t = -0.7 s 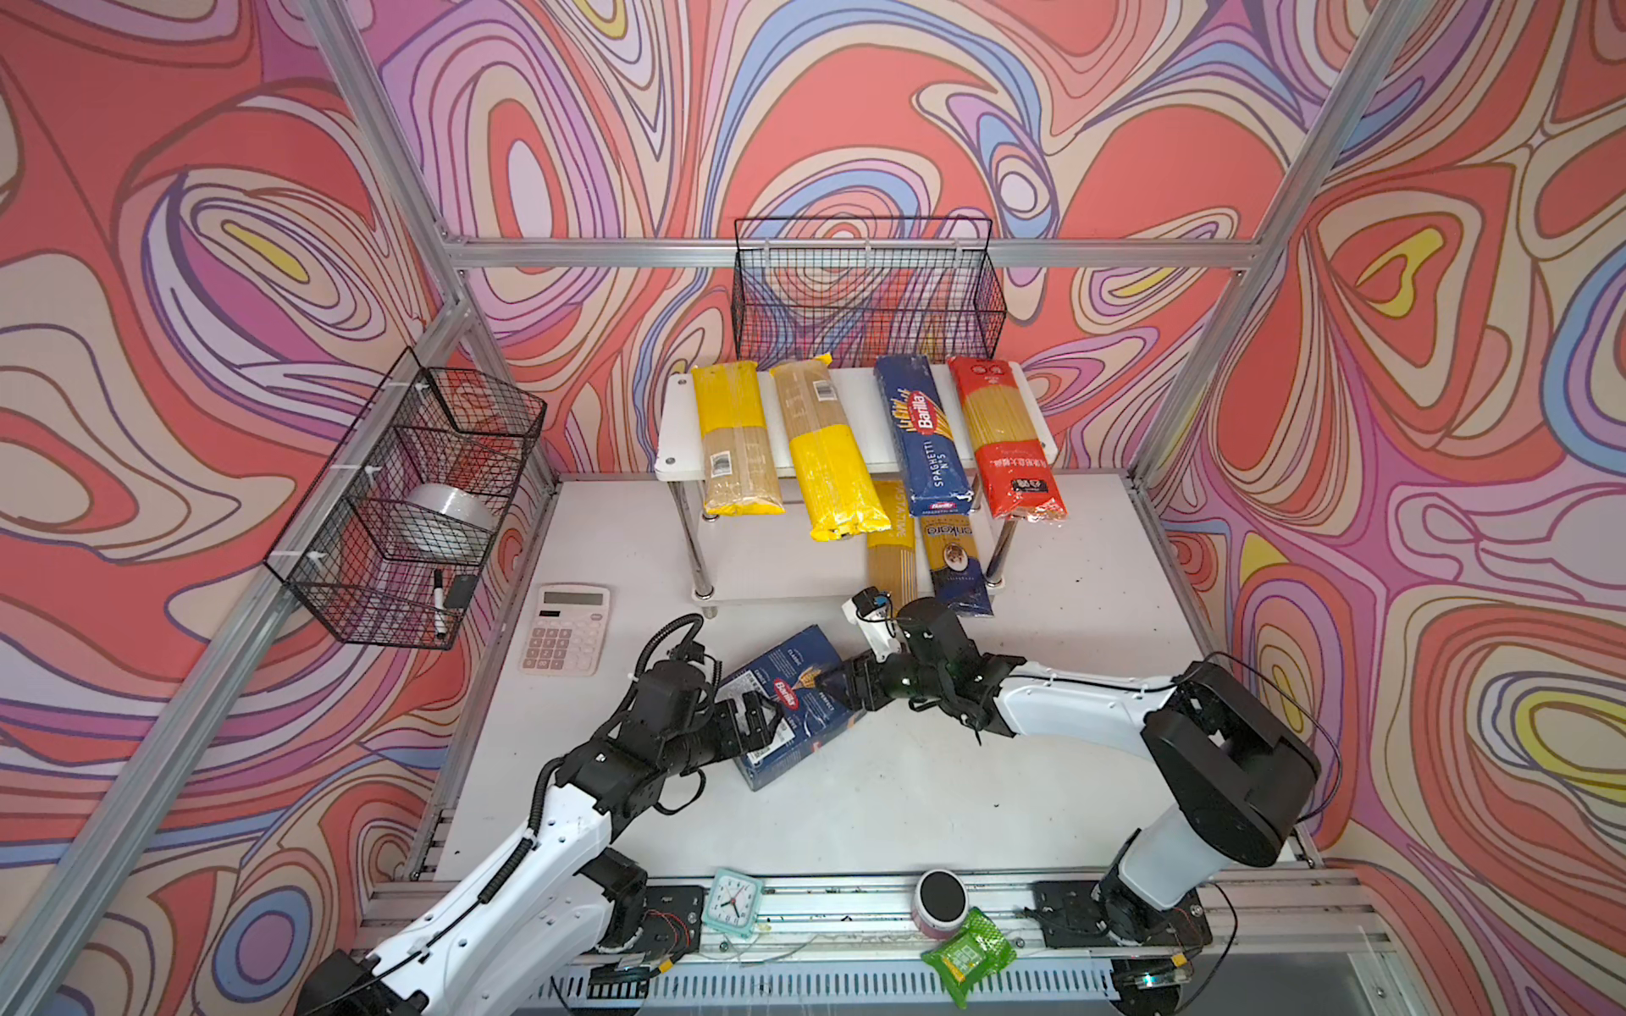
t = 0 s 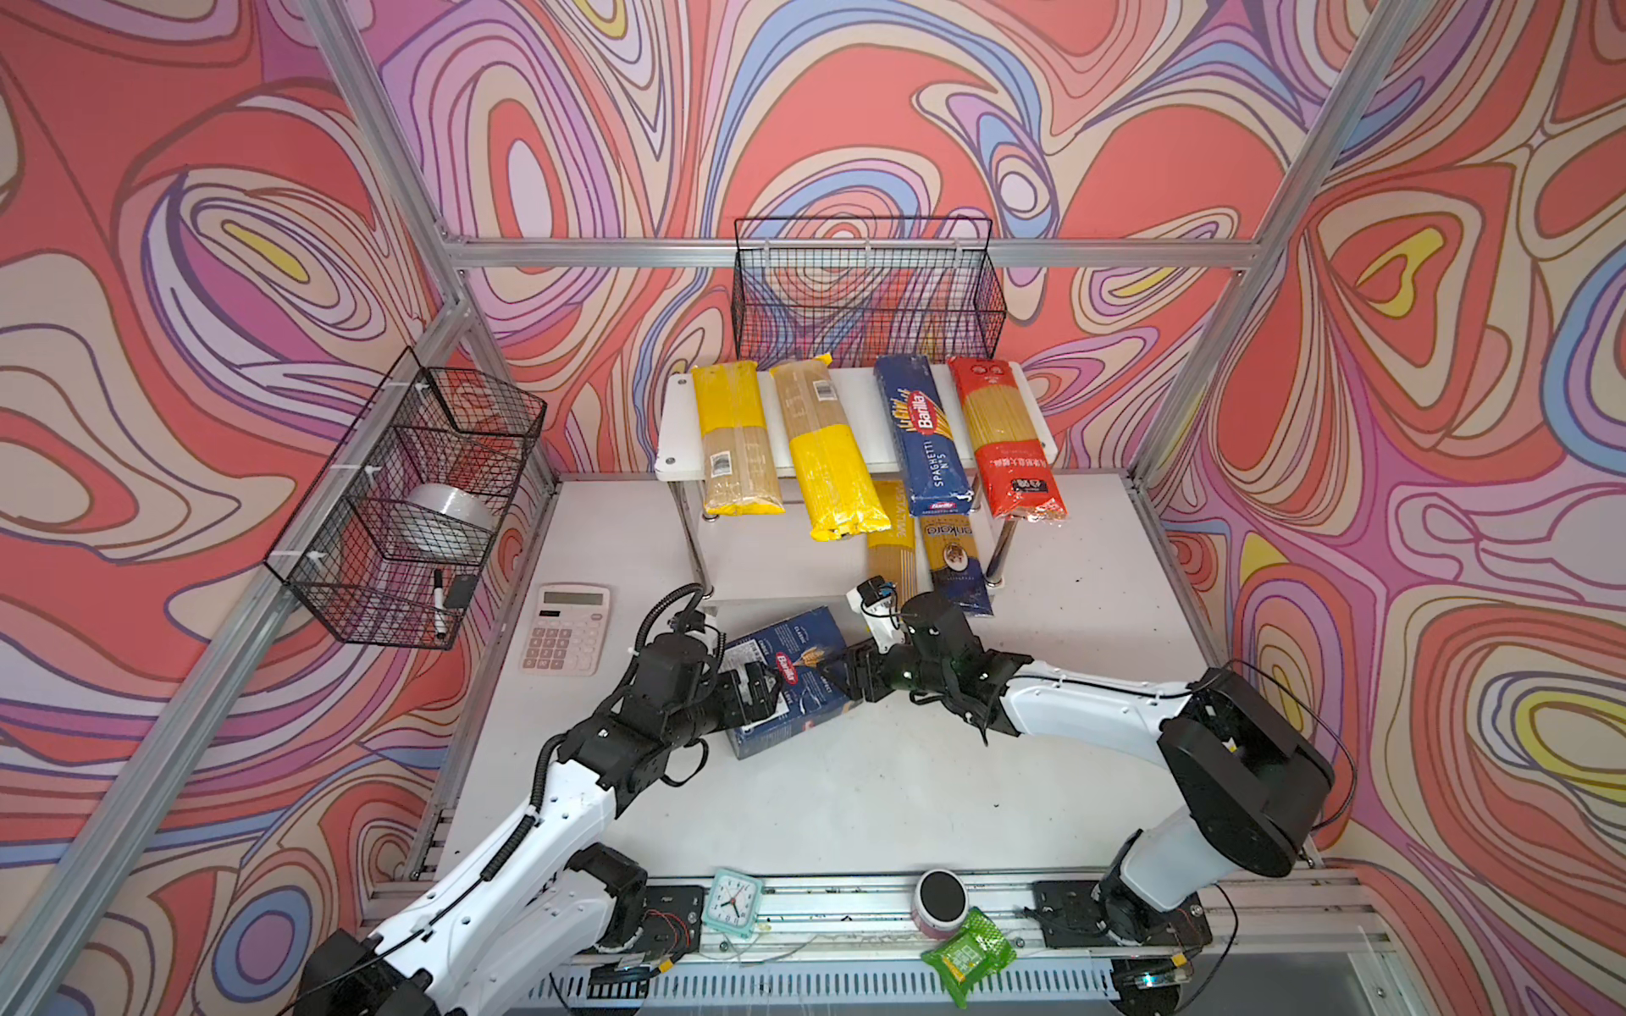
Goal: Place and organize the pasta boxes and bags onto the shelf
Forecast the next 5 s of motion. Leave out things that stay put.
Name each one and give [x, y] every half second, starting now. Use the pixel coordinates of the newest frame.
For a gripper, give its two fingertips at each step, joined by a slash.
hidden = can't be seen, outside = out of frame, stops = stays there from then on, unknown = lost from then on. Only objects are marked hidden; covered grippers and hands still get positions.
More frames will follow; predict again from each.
wide blue pasta box: [788, 678] [785, 656] [783, 636] [783, 626] [786, 617] [789, 602] [784, 591] [781, 584] [779, 576] stops
robot's left gripper: [726, 691]/[783, 678] [721, 674]/[780, 663] [725, 665]/[785, 655] [727, 639]/[788, 633] [729, 617]/[789, 611] [732, 590]/[791, 584] [728, 577]/[785, 569] [725, 581]/[780, 572] [722, 576]/[775, 563] [722, 559]/[775, 547] [732, 542]/[784, 531]
robot's right gripper: [815, 669]/[840, 656] [804, 638]/[830, 623] [796, 620]/[822, 605] [803, 613]/[831, 599] [807, 613]/[836, 599] [808, 606]/[837, 594] [803, 593]/[833, 581] [796, 575]/[826, 565] [794, 568]/[823, 559] stops

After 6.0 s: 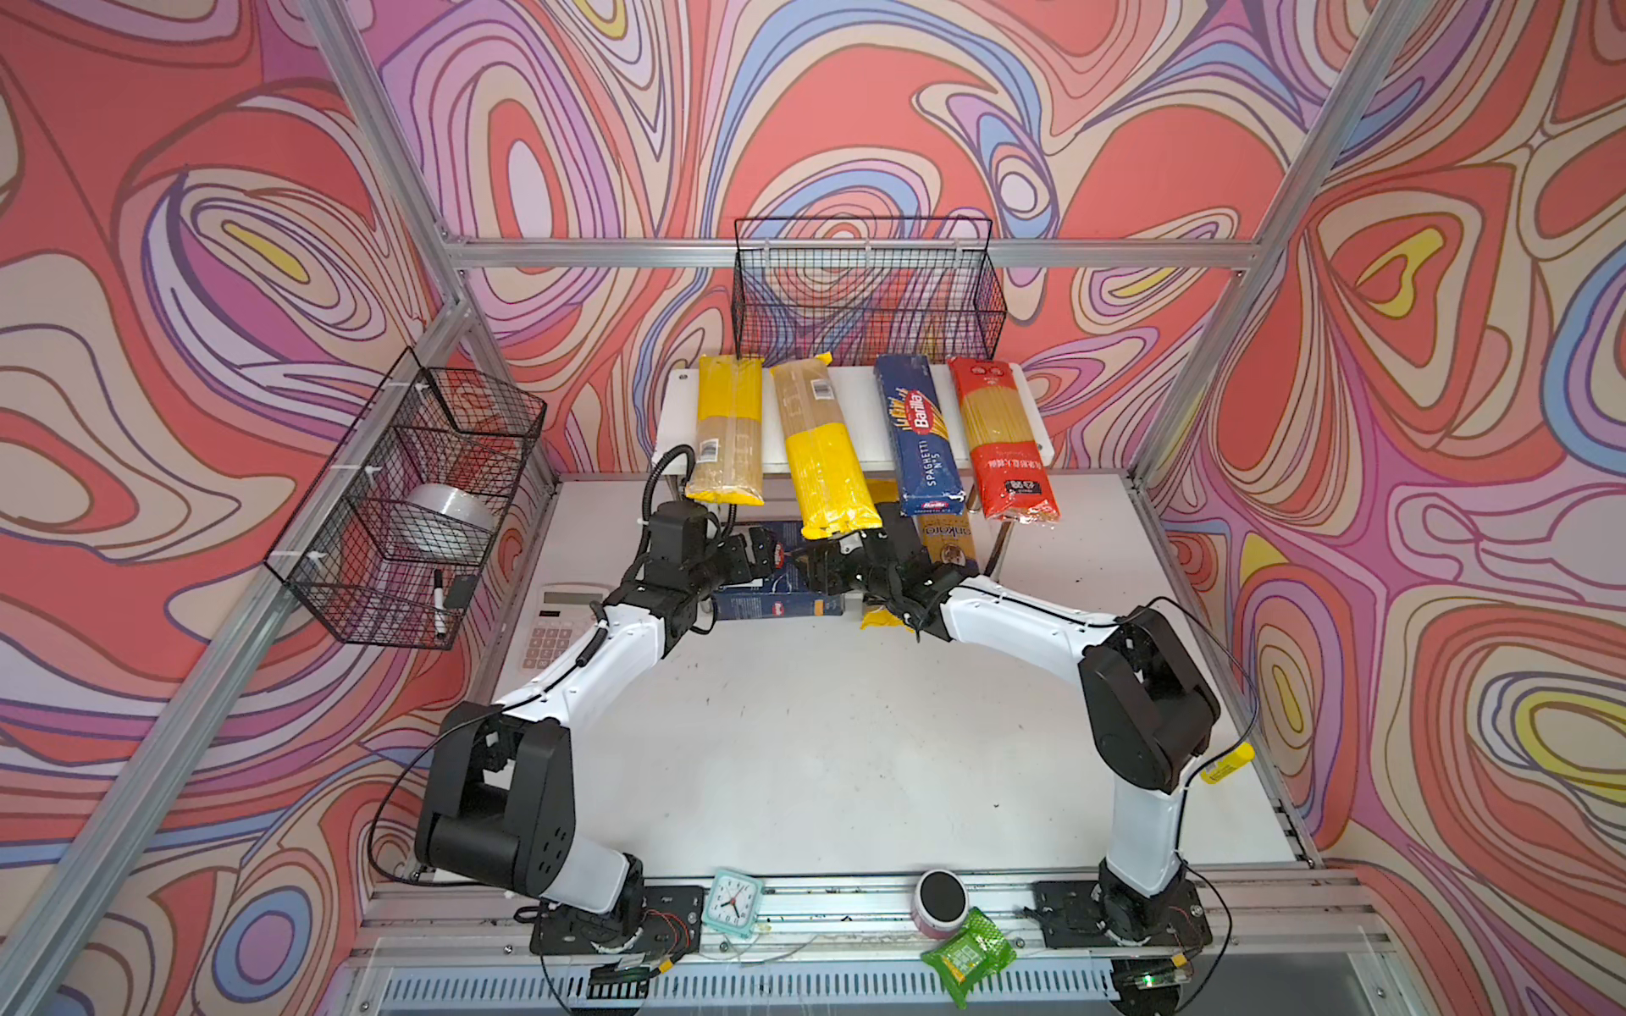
wide blue pasta box: [777, 566] [777, 566] [777, 566] [777, 566] [777, 559] [777, 546] stops
robot's left gripper: [719, 544]/[776, 537] [699, 570]/[759, 562] [675, 625]/[736, 614] [660, 649]/[723, 635] [650, 656]/[714, 641] [644, 659]/[709, 643] [638, 659]/[704, 644] [591, 654]/[658, 636] [601, 625]/[664, 612] [626, 611]/[686, 608] [627, 619]/[687, 617]
robot's right gripper: [794, 555]/[829, 547] [813, 572]/[846, 562] [797, 629]/[823, 612] [759, 645]/[783, 627] [736, 631]/[758, 615] [725, 610]/[748, 595] [734, 592]/[757, 579] [825, 601]/[859, 589] [1020, 592]/[1080, 604] [1034, 612]/[1091, 619] [1035, 587]/[1093, 595]

